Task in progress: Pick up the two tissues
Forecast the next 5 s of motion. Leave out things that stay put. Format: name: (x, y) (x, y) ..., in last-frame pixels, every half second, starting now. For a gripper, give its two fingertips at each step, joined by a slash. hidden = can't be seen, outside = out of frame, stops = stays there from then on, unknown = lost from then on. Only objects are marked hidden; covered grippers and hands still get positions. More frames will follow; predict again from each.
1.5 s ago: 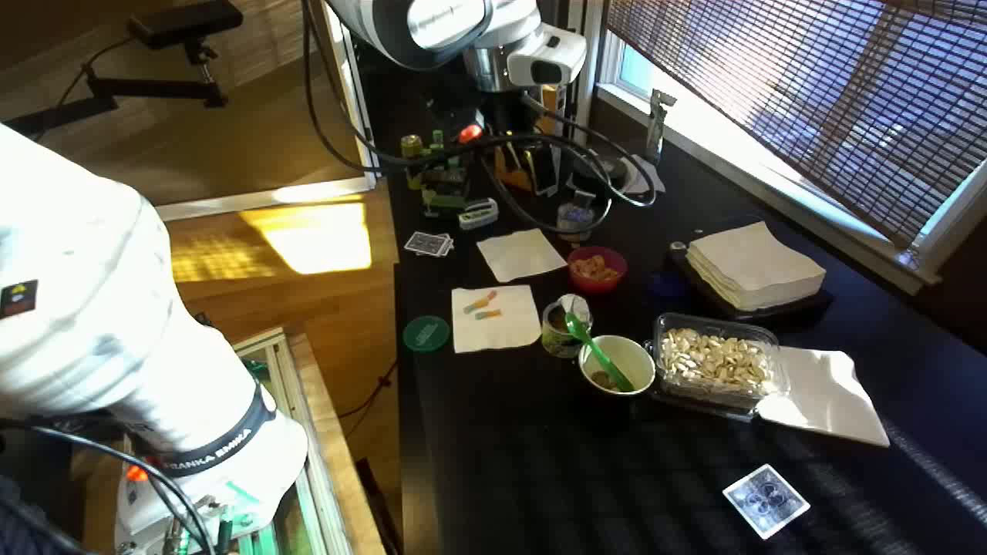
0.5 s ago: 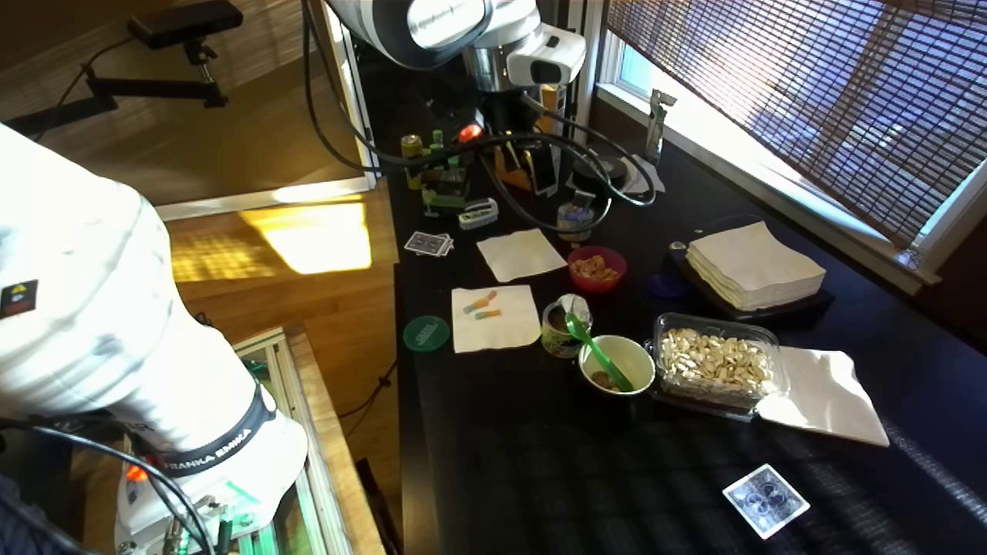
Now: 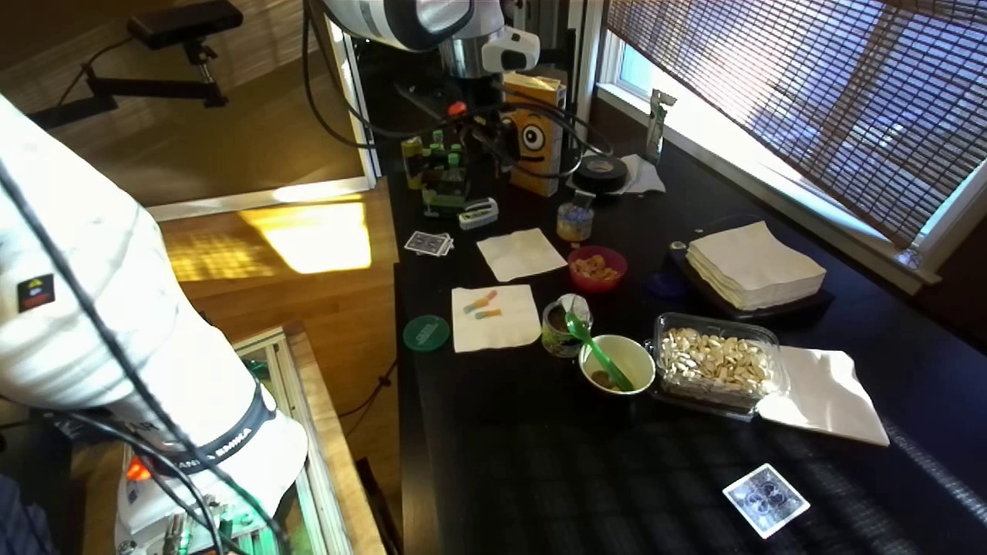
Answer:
white folded tissue: (521, 254) (521, 254) (521, 254) (521, 254) (521, 254) (521, 254) (521, 254) (525, 256) (529, 257) (514, 257) (492, 257)
gripper: (507, 181)/(478, 160) (519, 197)/(488, 186) (527, 209)/(497, 198) (526, 225)/(497, 213) (529, 244)/(502, 230) (533, 253)/(505, 240) (535, 259)/(508, 245) (535, 257)/(513, 247) (533, 254)/(526, 250) (531, 248)/(530, 248) (501, 242)/(501, 241)

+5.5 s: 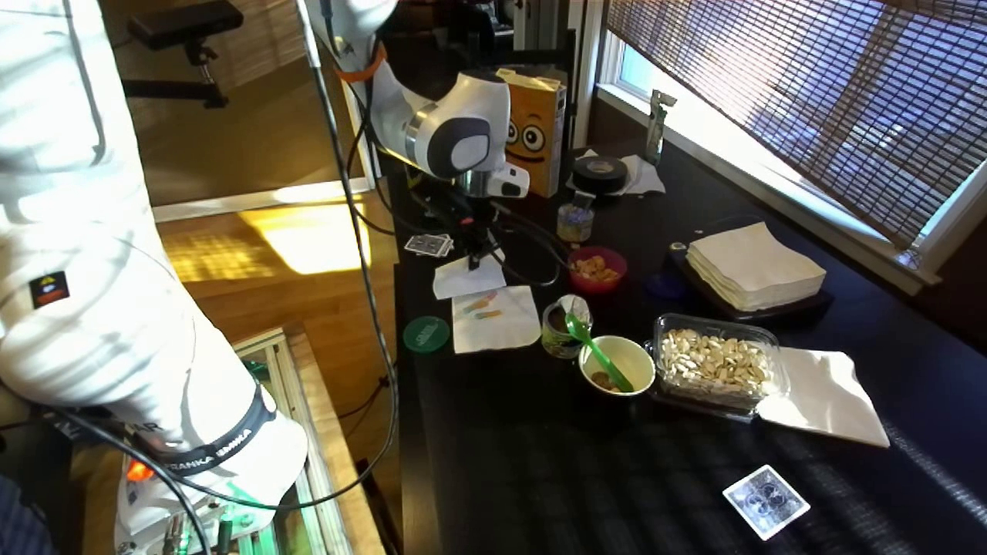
white folded tissue: (469, 274) (469, 284) (473, 290) (469, 293) (467, 295) (467, 296) (470, 299) (475, 304) stops
gripper: (475, 266)/(475, 266) (476, 277)/(475, 276) (485, 282)/(478, 275) (486, 293)/(472, 279) (489, 300)/(471, 281) (492, 301)/(472, 280) (492, 301)/(473, 282) (488, 301)/(478, 292) stops

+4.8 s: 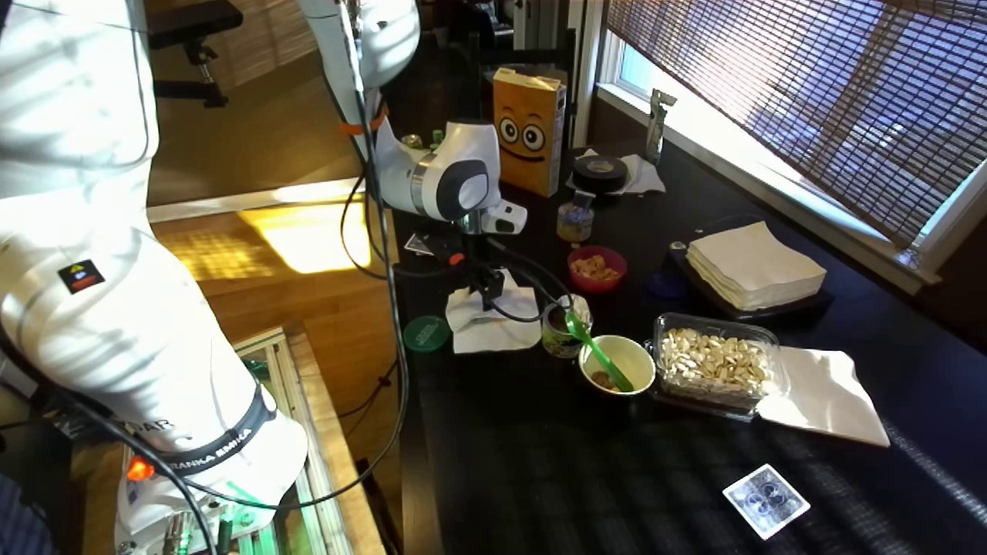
white folded tissue: (481, 305) (486, 301) (493, 294) (501, 287) (506, 274) (509, 259) stops
gripper: (490, 308)/(477, 295) (486, 302)/(484, 300) (488, 300)/(486, 298) (497, 281)/(495, 279) (504, 267)/(502, 266) (507, 240)/(505, 239) (509, 212)/(507, 211) (512, 214)/(503, 211) (511, 213)/(509, 212) (523, 225)/(504, 219) (530, 241)/(498, 231)

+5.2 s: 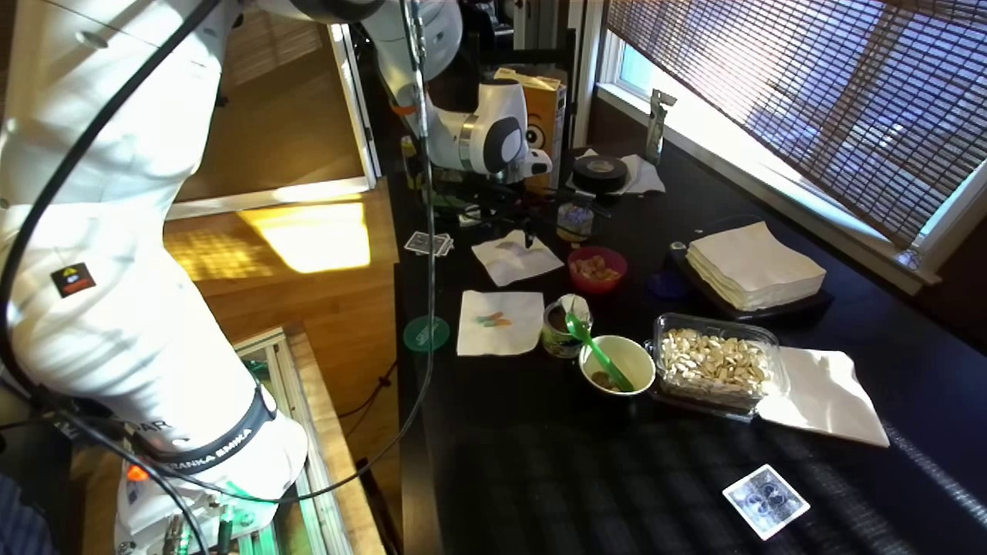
white folded tissue: (517, 256) (517, 256) (519, 257) (523, 251) (526, 241) (529, 230) (533, 213) (536, 192) (534, 183) (530, 168) (506, 171)
gripper: (530, 246)/(499, 236) (525, 250)/(506, 244) (517, 250)/(515, 249) (517, 248)/(516, 248) (524, 228)/(524, 228) (533, 209)/(533, 209) (546, 180)/(546, 180) (550, 156)/(549, 156) (542, 139)/(542, 139) (537, 106)/(537, 106) (511, 117)/(511, 117)

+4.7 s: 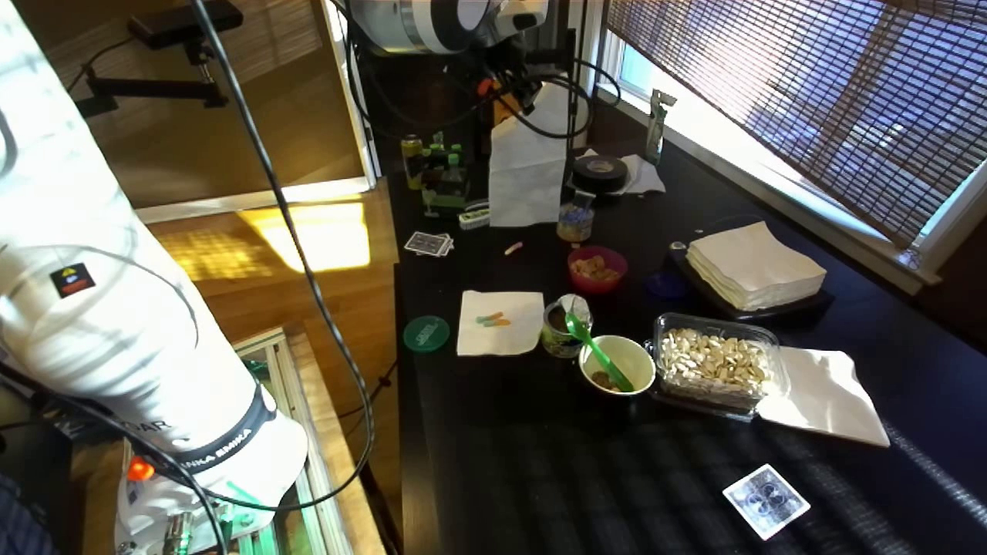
white folded tissue: (527, 160) (487, 181) (462, 204) (460, 229) (456, 246) (453, 258) (452, 258) (451, 261) (449, 270) (446, 279) (446, 281)
gripper: (530, 110)/(530, 110) (490, 126)/(490, 126) (470, 161)/(470, 161) (468, 201)/(467, 201) (461, 227)/(461, 227) (461, 237)/(461, 236) (463, 235)/(463, 235) (462, 234)/(461, 234) (469, 236)/(457, 226) (492, 223)/(466, 207) (517, 212)/(488, 199)

